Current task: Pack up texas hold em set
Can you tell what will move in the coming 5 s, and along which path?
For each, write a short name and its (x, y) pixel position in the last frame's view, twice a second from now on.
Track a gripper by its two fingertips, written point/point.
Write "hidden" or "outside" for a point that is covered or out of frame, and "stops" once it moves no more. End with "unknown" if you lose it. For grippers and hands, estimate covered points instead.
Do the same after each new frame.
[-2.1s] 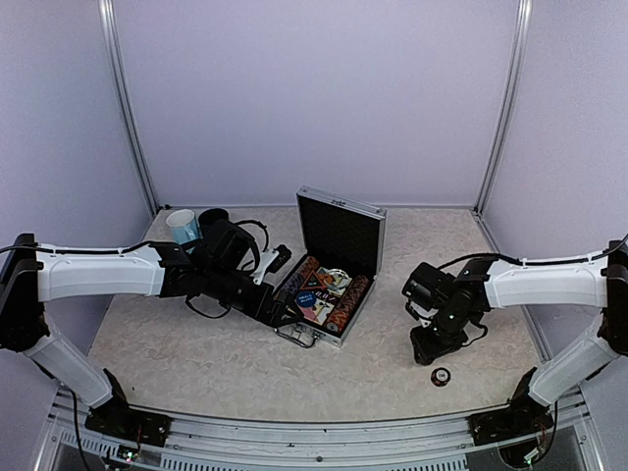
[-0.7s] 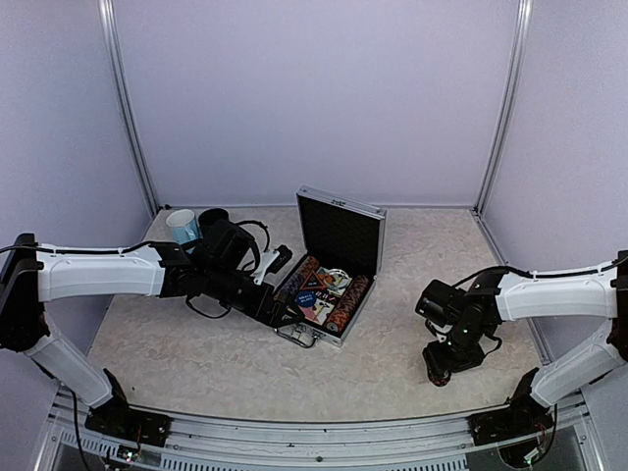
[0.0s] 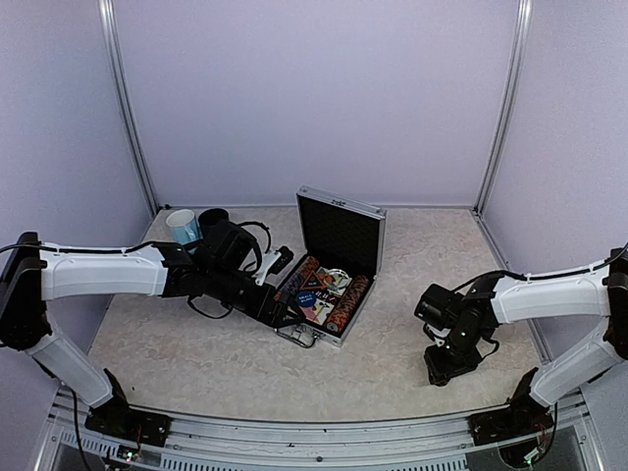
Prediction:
robot's left gripper: (277, 308)/(304, 319) (277, 308)/(304, 319) (277, 308)/(304, 319) (279, 305)/(306, 315) (298, 314)/(322, 314) (312, 331)/(330, 318) (311, 342)/(324, 324) (315, 345)/(324, 327) (323, 354)/(330, 340) (328, 356)/(333, 345) (330, 356)/(334, 348)
robot's right gripper: (430, 381)/(449, 376) (430, 383)/(448, 377) (432, 381)/(447, 377) (427, 372)/(441, 367) (394, 353)/(408, 346) (359, 343)/(372, 334) (336, 355)/(349, 344) (325, 357)/(337, 346) stops

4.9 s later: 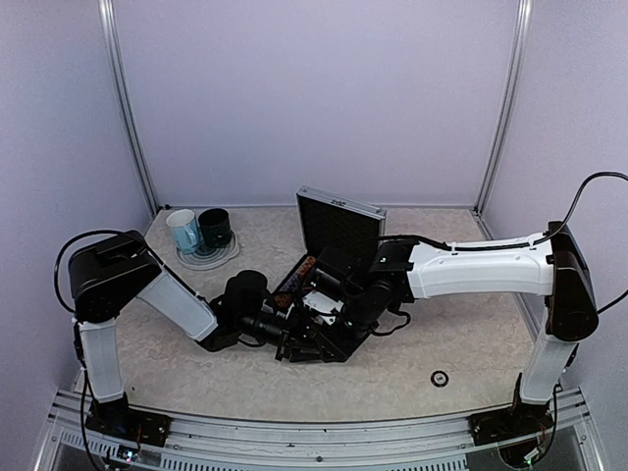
robot's left gripper: (330, 355)/(334, 347) (333, 355)/(335, 351) (334, 355)/(335, 352) (326, 344)/(327, 342) (327, 278)/(329, 278) (327, 287)/(328, 290) (327, 320)/(327, 323) (326, 321)/(326, 325) (328, 319)/(327, 323) (327, 322)/(326, 325) (330, 324)/(329, 328)
robot's right gripper: (324, 359)/(335, 348) (325, 362)/(336, 350) (325, 363)/(338, 350) (329, 361)/(354, 337) (369, 329)/(394, 313) (377, 311)/(399, 299) (385, 310)/(406, 300) (385, 314)/(405, 303) (386, 317)/(406, 307) stops

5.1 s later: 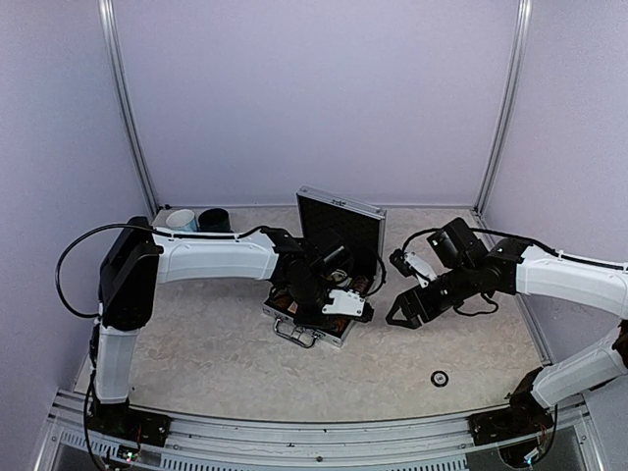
robot's left gripper: (331, 325)/(330, 328) (331, 324)/(330, 328) (332, 324)/(330, 330) (331, 324)/(330, 331) (331, 324)/(329, 332) (331, 323)/(329, 331) (331, 323)/(329, 331) (333, 314)/(331, 322) (333, 309)/(332, 319) (327, 262)/(334, 306) (316, 252)/(338, 291)
robot's right gripper: (388, 320)/(407, 309) (389, 322)/(408, 312) (389, 323)/(407, 313) (389, 325)/(407, 315) (389, 325)/(406, 315) (388, 325)/(405, 316) (389, 327)/(406, 318) (390, 330)/(407, 321) (392, 329)/(410, 320) (414, 343)/(439, 338) (424, 371)/(451, 367)

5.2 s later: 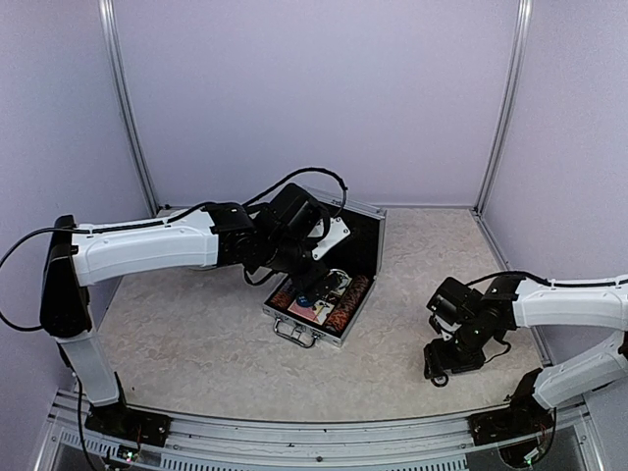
black poker chip: (440, 379) (439, 379) (438, 380) (433, 380) (427, 381) (425, 382) stops
robot's left gripper: (313, 249)/(337, 286) (309, 246)/(336, 280) (309, 246)/(336, 280) (307, 244)/(335, 278) (306, 243)/(335, 275) (295, 243)/(325, 266) stops
robot's right gripper: (426, 375)/(452, 371) (428, 381)/(451, 376) (428, 385)/(449, 378) (430, 385)/(447, 379) (430, 381)/(444, 376) (419, 376)/(439, 369) (413, 383)/(434, 373) (414, 385)/(433, 376) stops

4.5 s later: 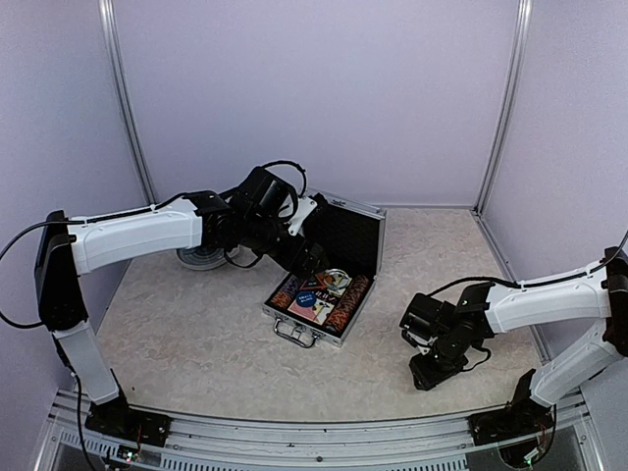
black poker chip: (424, 383) (422, 383) (419, 383) hidden hidden hidden hidden hidden (366, 377) (360, 379) (357, 381)
robot's left gripper: (298, 245)/(327, 266) (296, 244)/(326, 265) (293, 243)/(323, 262) (290, 244)/(318, 257) (292, 248)/(319, 260) (293, 248)/(320, 260) (291, 251)/(318, 262) (291, 250)/(317, 260) (289, 280)/(314, 280) stops
robot's right gripper: (416, 386)/(432, 378) (417, 386)/(432, 378) (417, 384)/(431, 377) (411, 385)/(430, 374) (409, 390)/(427, 379) (410, 389)/(426, 379) (410, 388)/(424, 379) (402, 380)/(416, 371) (382, 359)/(396, 350) (360, 369)/(379, 350) (351, 388)/(365, 365)

